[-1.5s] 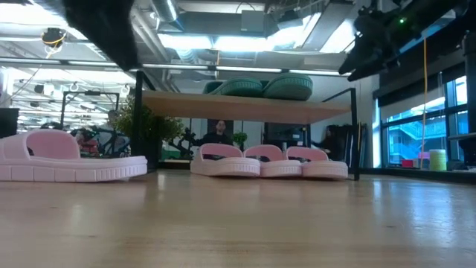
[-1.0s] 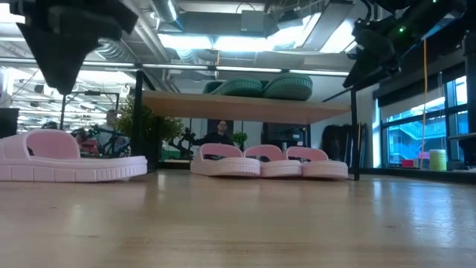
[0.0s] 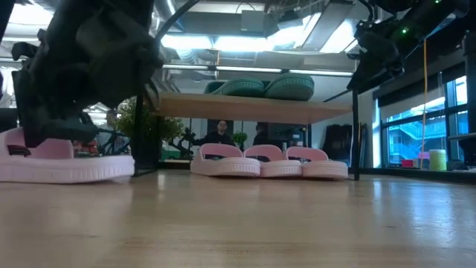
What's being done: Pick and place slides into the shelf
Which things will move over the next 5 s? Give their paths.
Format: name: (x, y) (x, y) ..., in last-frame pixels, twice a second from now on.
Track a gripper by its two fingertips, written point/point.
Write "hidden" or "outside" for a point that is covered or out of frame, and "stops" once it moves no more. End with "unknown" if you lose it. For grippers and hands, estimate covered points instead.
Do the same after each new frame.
pink slide sandal: (58, 159) (55, 159) (52, 158) (49, 157) (36, 119) (74, 85) (155, 121) (182, 151) (180, 151) (180, 156) (180, 162)
robot's left gripper: (30, 131)/(34, 146) (30, 138)/(35, 153) (34, 139)/(39, 154) (36, 142)/(36, 144) (28, 117)/(28, 117) (132, 66)/(132, 66) (183, 139)/(183, 139) (191, 140)/(191, 140) (188, 137)/(188, 137) (188, 135)/(187, 141) (183, 136)/(182, 150)

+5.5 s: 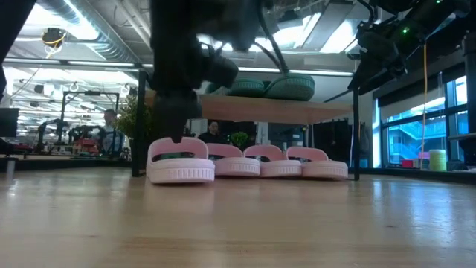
robot's left gripper: (178, 126)/(178, 141) (234, 135)/(236, 131) (189, 182)/(190, 188) (178, 174)/(179, 184) (181, 169)/(181, 179) (175, 160)/(173, 165) (205, 27)/(200, 6) (158, 36)/(151, 19) (138, 48)/(129, 32) (131, 58)/(118, 43) (131, 67)/(120, 54)
robot's right gripper: (350, 93)/(358, 96) (350, 93)/(359, 97) (351, 93)/(359, 97) (351, 93)/(359, 97) (351, 94)/(360, 97) (351, 94)/(360, 97) (351, 93)/(358, 96) (355, 56)/(356, 64) (376, 46)/(374, 57) (388, 33)/(385, 48) (382, 40)/(380, 55)

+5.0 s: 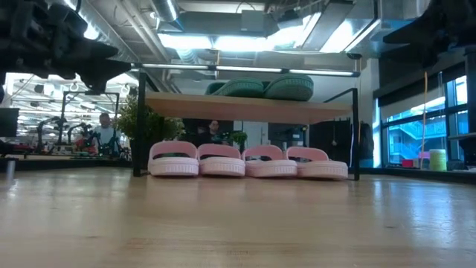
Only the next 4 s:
robot's left gripper: (131, 66)/(119, 53) (133, 78)/(126, 68) stops
robot's right gripper: (384, 39)/(382, 54) (369, 56)/(368, 69) (365, 57)/(364, 70) (362, 73)/(366, 83) (362, 77)/(365, 87) stops

